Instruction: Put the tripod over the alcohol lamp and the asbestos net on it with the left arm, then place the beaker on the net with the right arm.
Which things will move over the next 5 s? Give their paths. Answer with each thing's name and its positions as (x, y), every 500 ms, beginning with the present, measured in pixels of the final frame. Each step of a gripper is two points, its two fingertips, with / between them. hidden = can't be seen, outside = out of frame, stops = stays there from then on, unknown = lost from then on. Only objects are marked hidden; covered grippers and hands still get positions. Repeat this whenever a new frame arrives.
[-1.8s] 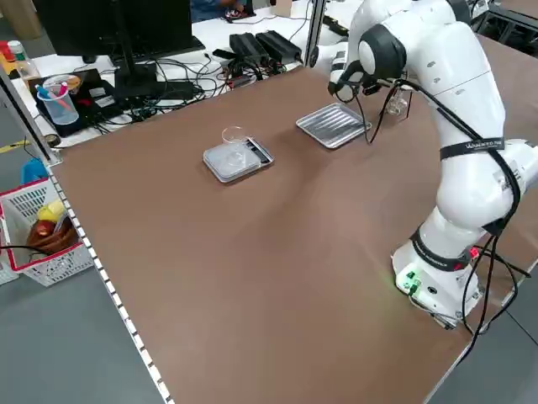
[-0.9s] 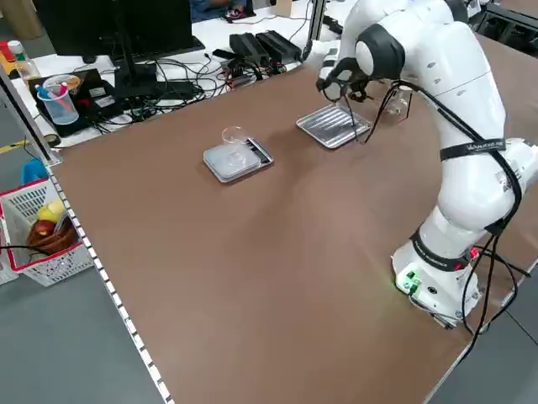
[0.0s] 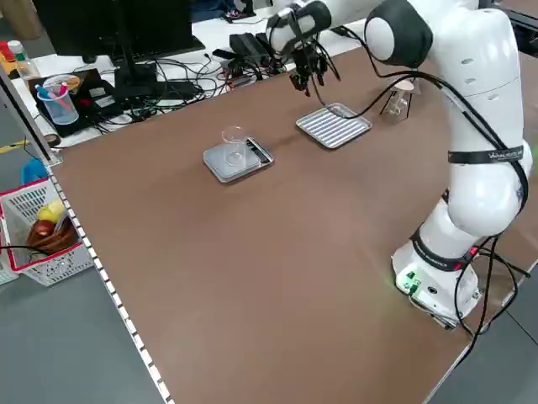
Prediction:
robot's left gripper: (321, 84)/(309, 94) (300, 79)/(285, 89) (291, 67)/(273, 76) (299, 43)/(277, 51) (302, 27)/(278, 34) (302, 23)/(279, 29) (307, 18)/(283, 24) (307, 17)/(283, 24) (307, 17)/(284, 23) (311, 14)/(287, 20) (332, 9)/(308, 14)
robot's right gripper: (392, 46)/(403, 50) (393, 51)/(405, 55) (398, 59)/(410, 63) (401, 66)/(413, 70) (402, 68)/(415, 73) (402, 69)/(415, 73) (402, 69)/(415, 74) (401, 68)/(417, 74) (400, 68)/(419, 74) (400, 67)/(420, 74) (403, 64)/(423, 70)

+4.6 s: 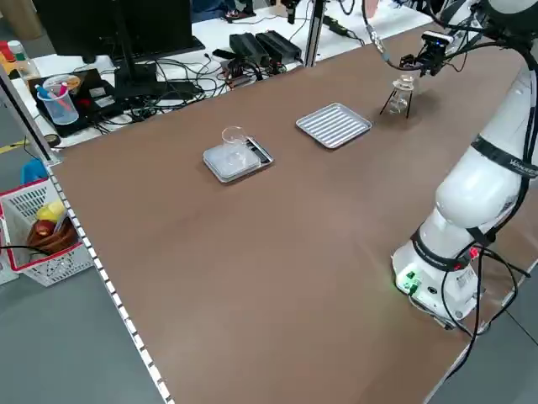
robot's left gripper: (316, 15)/(292, 21) (332, 9)/(308, 15) (322, 9)/(298, 15) (319, 5)/(295, 11) stops
robot's right gripper: (400, 67)/(420, 74) (404, 63)/(423, 69) (407, 57)/(426, 63) (410, 45)/(429, 50) (406, 30)/(426, 34) (398, 15)/(413, 20) (397, 7)/(411, 14) outside/(413, 6) (404, 1)/(417, 8) outside outside

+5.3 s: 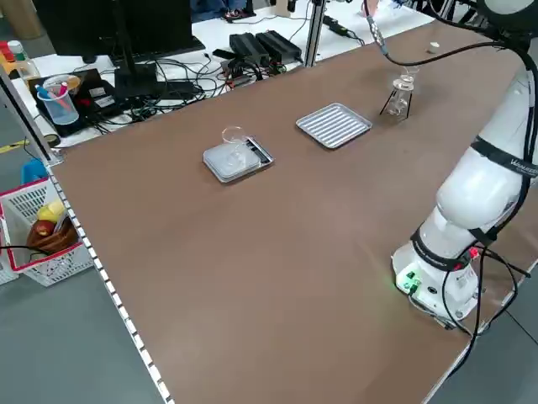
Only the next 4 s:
robot's left gripper: (317, 3)/(293, 9) (317, 3)/(293, 9) (319, 4)/(295, 10) (320, 3)/(296, 9) (330, 1)/(306, 7) stops

